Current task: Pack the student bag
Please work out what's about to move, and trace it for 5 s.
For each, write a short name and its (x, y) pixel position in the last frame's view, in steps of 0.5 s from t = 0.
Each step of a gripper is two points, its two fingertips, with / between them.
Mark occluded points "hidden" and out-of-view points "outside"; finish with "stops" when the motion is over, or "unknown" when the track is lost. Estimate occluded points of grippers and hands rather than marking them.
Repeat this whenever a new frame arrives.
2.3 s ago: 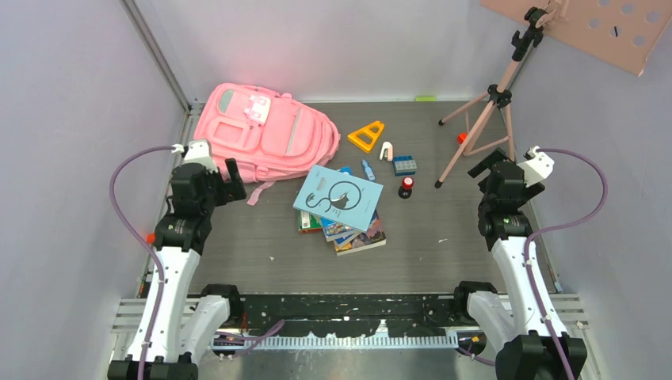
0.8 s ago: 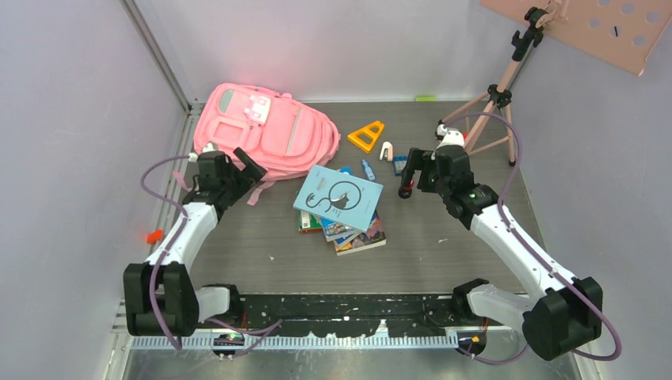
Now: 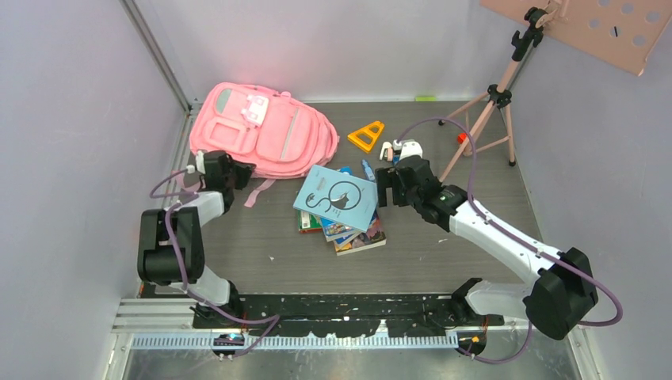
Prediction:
pink backpack: (262, 131) (239, 131) (224, 144) (220, 158) (217, 167) (215, 168) (213, 165) (220, 167) (237, 182) (245, 193) (244, 193)
robot's left gripper: (250, 169)/(251, 165) (217, 150)/(217, 149) (200, 155)/(200, 154) (199, 181)/(200, 180) (198, 193)/(199, 191) (197, 194)/(198, 193) (193, 187)/(194, 185) (186, 174)/(187, 172) (192, 200)/(193, 199) (209, 189)/(239, 183) (257, 192)/(289, 194)
robot's right gripper: (380, 193)/(410, 188) (376, 180)/(407, 176) (349, 165)/(378, 164) (306, 161)/(333, 160) (285, 169)/(309, 170) (278, 173)/(297, 175) (285, 173)/(286, 173) (290, 164)/(290, 164) (283, 215)/(284, 214) (280, 207)/(307, 194) (337, 163)/(368, 161)

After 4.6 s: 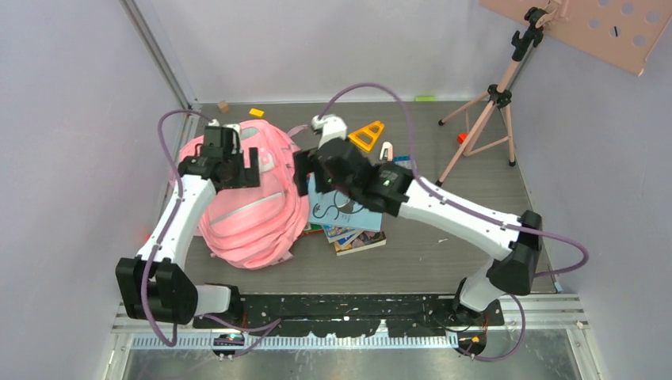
robot's left gripper: (224, 184)/(256, 182) (262, 195)/(294, 200) (255, 193)/(284, 198) (254, 203)/(280, 209) (257, 204)/(259, 204) (229, 197)/(232, 197) (228, 190)/(231, 191) stops
robot's right gripper: (296, 179)/(326, 169) (341, 169)/(371, 166) (342, 171)/(372, 170) (340, 172)/(370, 171) (339, 173)/(367, 171) (312, 182)/(335, 174) (293, 183)/(307, 178) (292, 185)/(299, 182) (290, 187)/(296, 185) (287, 192)/(293, 189) (284, 184)/(293, 181)

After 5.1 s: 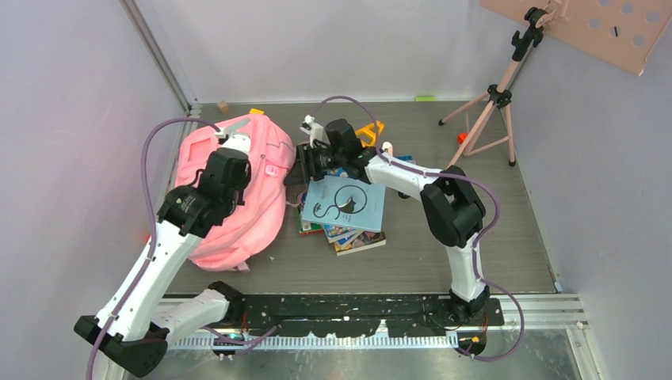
pink backpack: (233, 192) (230, 190) (230, 191) (233, 190) (235, 187) (236, 184) (237, 183) (237, 183) (237, 182) (235, 176) (237, 163)
robot's left gripper: (228, 186)/(231, 186) (227, 186)/(230, 186) (228, 186)/(230, 186) (231, 183)/(234, 184) (238, 182)/(241, 182) (242, 178)/(245, 178) (245, 178)/(247, 178) (244, 178)/(247, 178) (244, 178)/(246, 178) (242, 173)/(245, 173) (257, 154)/(259, 154)
robot's right gripper: (284, 184)/(293, 182) (281, 181)/(285, 181) (283, 183)/(285, 183) (289, 187)/(291, 187) (287, 207)/(288, 206) (273, 224)/(275, 223) (278, 206)/(287, 201) (281, 216)/(294, 208) (272, 225)/(283, 217) (281, 210)/(282, 210) (300, 187)/(302, 186)

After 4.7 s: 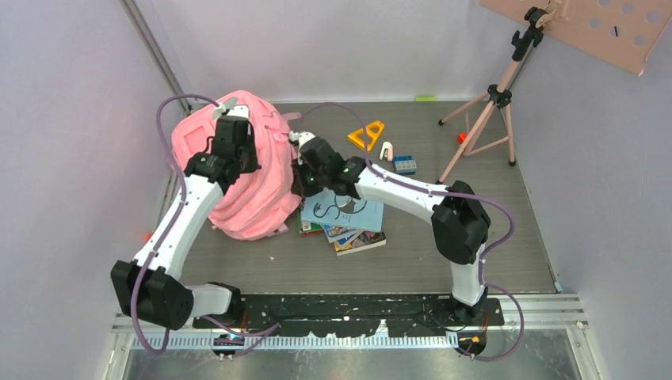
robot's left gripper: (249, 161)/(251, 161) (260, 153)/(263, 153) (260, 151)/(262, 150) (240, 158)/(270, 158) (236, 183)/(266, 188) (251, 182)/(265, 186) (267, 181)/(268, 182) (269, 175)/(270, 175) (263, 170)/(265, 170) (260, 164)/(261, 164) (259, 163)/(261, 163)
robot's right gripper: (296, 190)/(297, 190) (295, 192)/(296, 192) (280, 202)/(281, 202) (292, 201)/(294, 201) (292, 201)/(294, 200) (291, 201)/(293, 200) (293, 199)/(294, 199) (265, 213)/(265, 213) (284, 200)/(288, 198) (295, 195)/(307, 190) (289, 199)/(298, 194)

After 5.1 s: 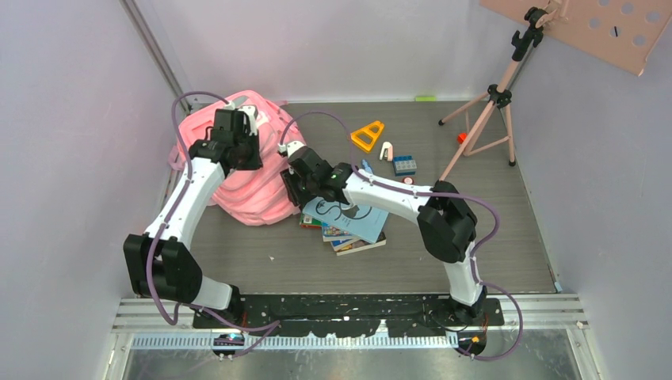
robot's left gripper: (260, 164)/(261, 164) (260, 164)/(262, 164) (259, 165)/(260, 165) (260, 164)/(261, 164) (260, 164)/(261, 164) (262, 166)/(263, 166) (262, 182)/(288, 191) (259, 188)/(284, 200) (259, 195)/(282, 207) (270, 207)/(274, 208) (268, 178)/(269, 179)
robot's right gripper: (290, 199)/(298, 194) (294, 197)/(299, 194) (291, 201)/(292, 201) (266, 221)/(266, 221) (255, 227)/(255, 226) (272, 214)/(290, 202) (329, 182)/(355, 176) (331, 186)/(358, 180) (329, 185)/(356, 180) (329, 182)/(355, 177) (319, 179)/(346, 172)

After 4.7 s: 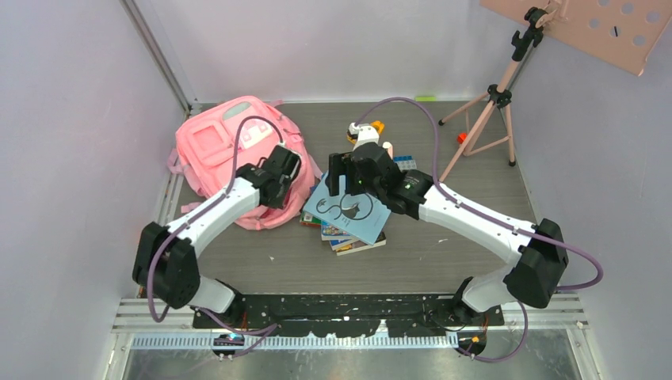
pink backpack: (244, 163) (242, 161) (240, 159) (238, 157) (239, 152) (242, 148) (249, 143) (245, 157) (243, 163) stops
robot's left gripper: (270, 201)/(271, 202) (266, 173)/(267, 174) (265, 173)/(267, 173) (262, 172)/(263, 172) (245, 146)/(246, 146) (234, 137)/(236, 137) (230, 123)/(232, 123) (252, 169)/(254, 169) (256, 176)/(257, 176) (251, 183)/(253, 183) (248, 184)/(249, 184)
robot's right gripper: (327, 182)/(354, 176) (306, 173)/(333, 168) (287, 190)/(312, 189) (295, 189)/(298, 190) (299, 181)/(300, 181) (310, 177)/(311, 177) (315, 169)/(315, 169) (307, 183)/(329, 175) (344, 169)/(374, 161) (376, 187)/(403, 187) (374, 200)/(398, 204)

